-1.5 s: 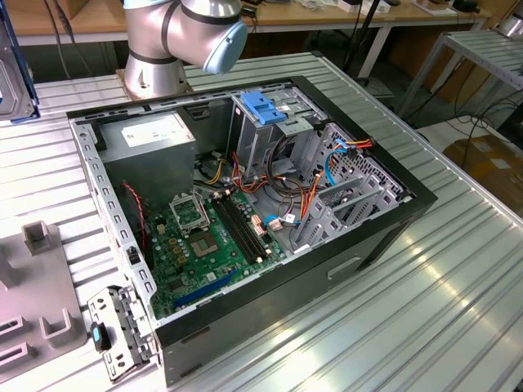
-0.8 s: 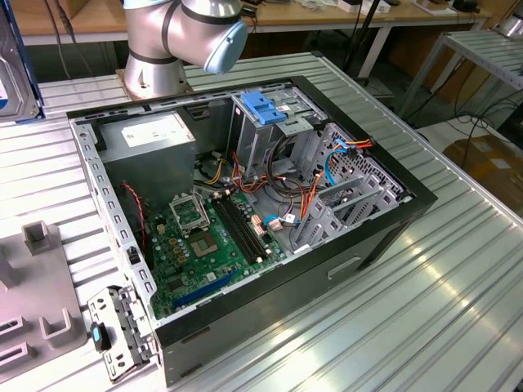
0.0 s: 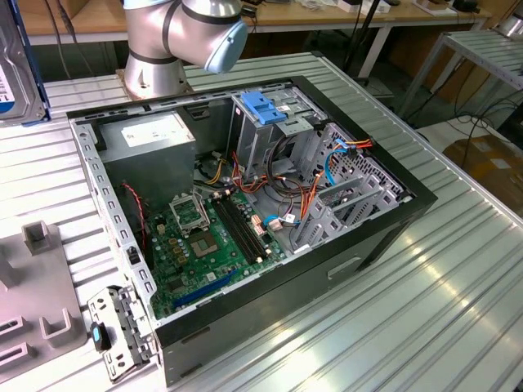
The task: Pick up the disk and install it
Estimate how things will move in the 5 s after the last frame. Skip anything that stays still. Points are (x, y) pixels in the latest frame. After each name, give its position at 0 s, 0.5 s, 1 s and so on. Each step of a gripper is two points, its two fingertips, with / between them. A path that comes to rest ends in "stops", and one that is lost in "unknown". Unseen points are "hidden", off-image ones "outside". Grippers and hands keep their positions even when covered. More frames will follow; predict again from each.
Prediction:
hard disk in blue caddy: (0, 56) (0, 57) (0, 57) (0, 57) (0, 57) (1, 58) (1, 58) (1, 59) (4, 59) (9, 60) (13, 60)

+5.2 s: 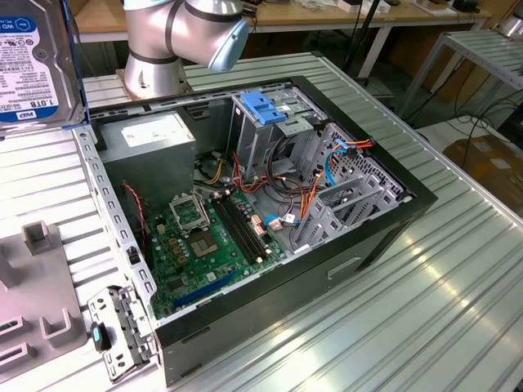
hard disk in blue caddy: (15, 60) (20, 61) (37, 61) (45, 61) (57, 60) (64, 59) (74, 58) (83, 57) (89, 57) (97, 56) (105, 55)
gripper: outside outside outside outside outside/(3, 38) (10, 19)/(15, 37) (22, 18)/(28, 36) (33, 18)/(40, 36) (44, 18)/(50, 35) (53, 17)/(60, 35) (61, 17)/(68, 34)

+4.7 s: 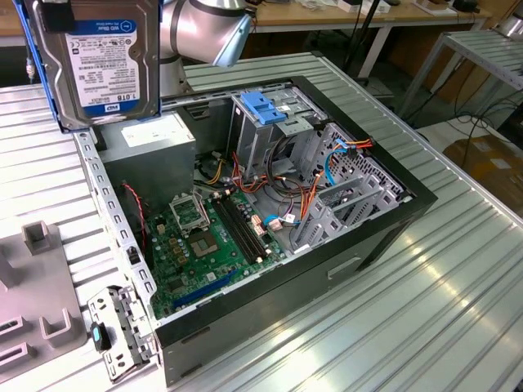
hard disk in blue caddy: (101, 56) (108, 55) (116, 55) (124, 54) (131, 54) (139, 53) (148, 53) (158, 53) (169, 52) (179, 52) (185, 52)
gripper: (56, 17)/(63, 34) (64, 17)/(72, 34) (75, 17)/(83, 33) (84, 17)/(93, 33) (94, 17)/(102, 33) (104, 16)/(113, 32) (113, 16)/(122, 32) (149, 15)/(159, 30) (154, 15)/(164, 30) stops

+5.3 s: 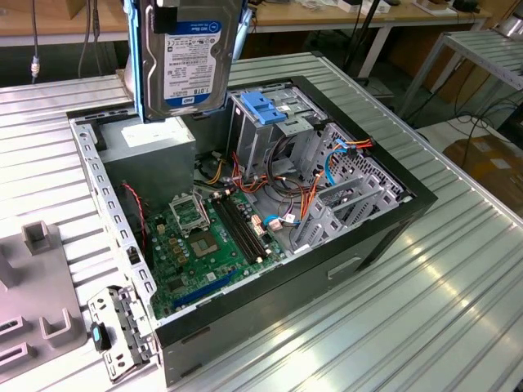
hard disk in blue caddy: (186, 52) (186, 53) (187, 54) (188, 55) (189, 56) (189, 57) (190, 58) (191, 59) (192, 61) stops
gripper: (156, 17)/(166, 32) (156, 18)/(166, 33) (157, 19)/(167, 34) (157, 19)/(168, 35) (158, 20)/(168, 36) (159, 21)/(169, 37) (159, 22)/(170, 37) (160, 23)/(171, 39) (161, 25)/(172, 40) stops

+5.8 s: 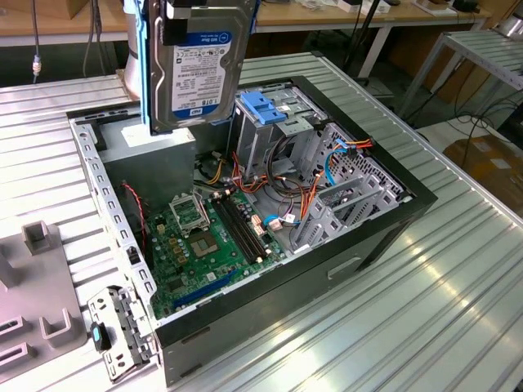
hard disk in blue caddy: (195, 64) (196, 65) (197, 66) (198, 68) (199, 69) (200, 70) (201, 71) (202, 72) (204, 74) (204, 74) (207, 77)
gripper: (164, 28)/(175, 44) (166, 30)/(177, 46) (167, 31)/(178, 47) (168, 32)/(179, 49) (169, 33)/(181, 50) (170, 35)/(182, 51) (171, 36)/(183, 52) (172, 37)/(184, 54) (173, 38)/(185, 55) (175, 39)/(186, 56) (176, 41)/(188, 58)

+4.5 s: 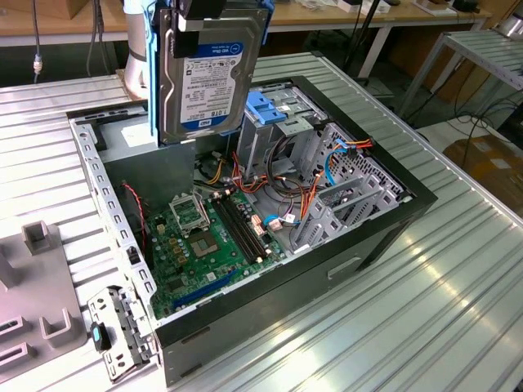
hard disk in blue caddy: (204, 74) (207, 77) (209, 80) (210, 81) (212, 83) (214, 85) (215, 87) (217, 88) (218, 89) stops
gripper: (175, 39)/(186, 56) (176, 41)/(188, 58) (179, 44)/(191, 61) (180, 45)/(193, 63) (182, 47)/(194, 65) (183, 49)/(196, 67) (185, 51)/(198, 69) (187, 53)/(200, 71) (188, 55)/(201, 73) (189, 56)/(203, 75) (191, 58)/(204, 76)

